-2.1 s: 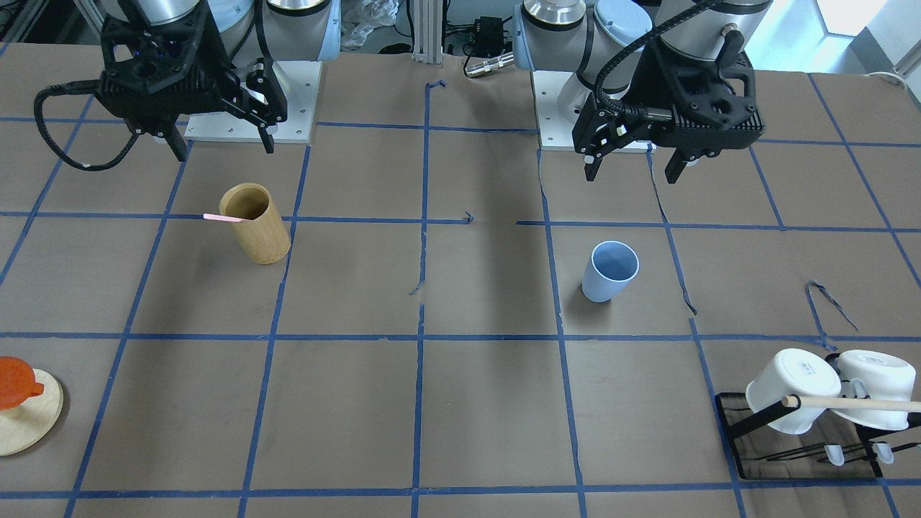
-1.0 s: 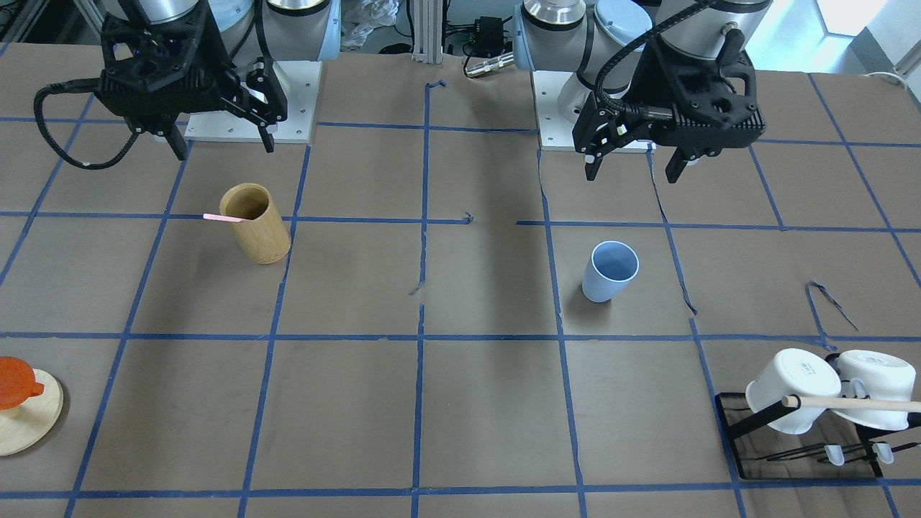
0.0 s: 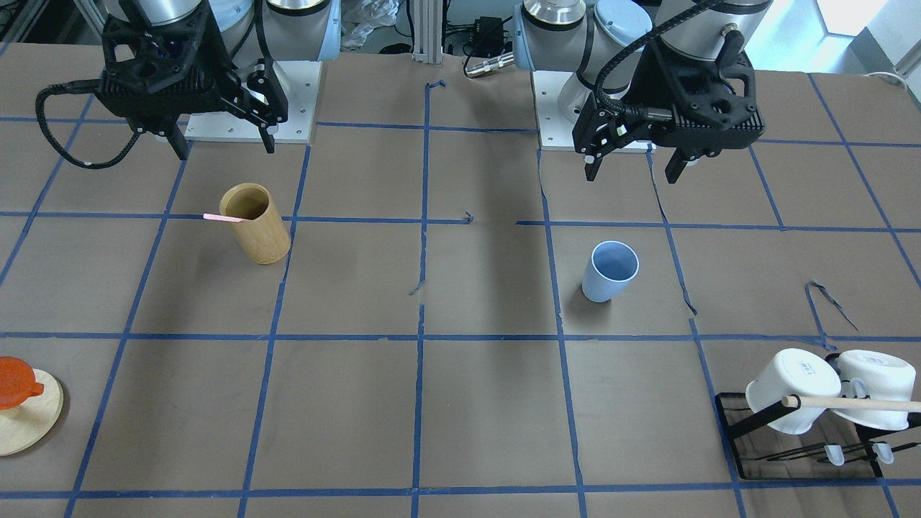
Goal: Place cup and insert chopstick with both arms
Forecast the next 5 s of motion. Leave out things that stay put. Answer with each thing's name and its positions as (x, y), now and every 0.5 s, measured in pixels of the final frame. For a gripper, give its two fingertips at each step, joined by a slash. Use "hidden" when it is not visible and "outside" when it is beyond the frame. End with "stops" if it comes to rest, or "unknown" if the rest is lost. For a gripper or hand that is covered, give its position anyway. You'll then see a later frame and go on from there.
light blue cup: (610, 270) (610, 270) (610, 270) (610, 270) (610, 270) (610, 270) (610, 273) (609, 276) (580, 293) (512, 339) (468, 366)
robot's left gripper: (665, 178)/(592, 176) (665, 178)/(592, 176) (664, 178)/(591, 177) (654, 189)/(586, 188) (636, 231)/(579, 231) (615, 258)/(565, 258) (600, 269)/(574, 268) (592, 275)/(589, 275) (564, 288)/(561, 288) (488, 323)/(485, 323) (426, 379)/(422, 378)
robot's right gripper: (269, 150)/(189, 156) (269, 151)/(189, 156) (269, 151)/(189, 156) (253, 163)/(175, 165) (210, 193)/(140, 187) (223, 211)/(160, 205) (235, 215)/(176, 211) (232, 219)/(190, 217) (236, 222)/(199, 220) (231, 222)/(204, 221) (226, 220)/(208, 220)

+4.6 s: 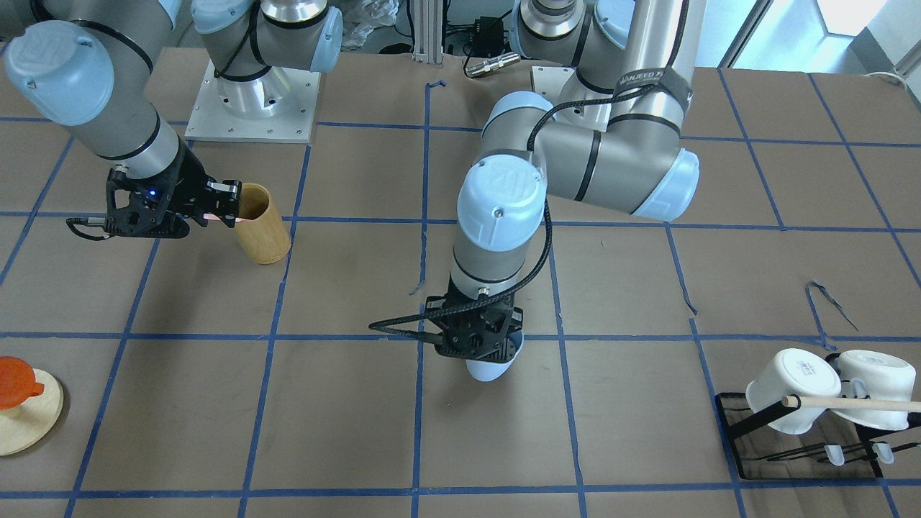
light blue cup: (492, 353) (459, 371) (426, 390) (414, 393) stops
pink chopstick: (237, 220) (237, 220) (237, 220) (227, 220) (239, 235) (296, 276) (352, 317) (394, 349) (392, 358) (395, 365) (401, 372)
robot's left gripper: (471, 339)/(468, 339) (413, 384)/(410, 383) (404, 384)/(387, 380) (459, 370)/(396, 356) (559, 261)/(488, 255) (602, 188)/(534, 187) (640, 182)/(572, 184) (654, 189)/(584, 190) (656, 192)/(584, 186) stops
robot's right gripper: (231, 222)/(206, 221) (224, 220)/(209, 220) (219, 220)/(212, 220) (207, 221)/(201, 221) (180, 197)/(172, 198) (236, 190)/(227, 190) (335, 297)/(326, 297) (388, 333)/(380, 334) (378, 341)/(370, 341) (389, 348)/(381, 348) (395, 360)/(386, 360)

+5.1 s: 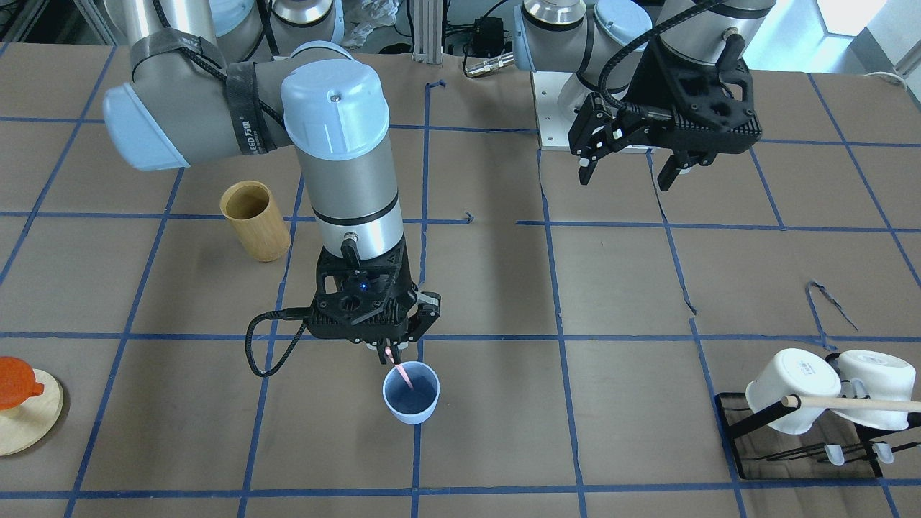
pink chopstick: (401, 373) (397, 384) (392, 395) (388, 406) stops
robot's right gripper: (396, 360)/(385, 360) (410, 343)/(349, 345) (297, 249)/(212, 253) (262, 153)/(180, 155) (247, 162)/(161, 163) (242, 195)/(156, 197) (240, 191)/(153, 192) (245, 179)/(161, 181) (249, 174)/(165, 176) stops

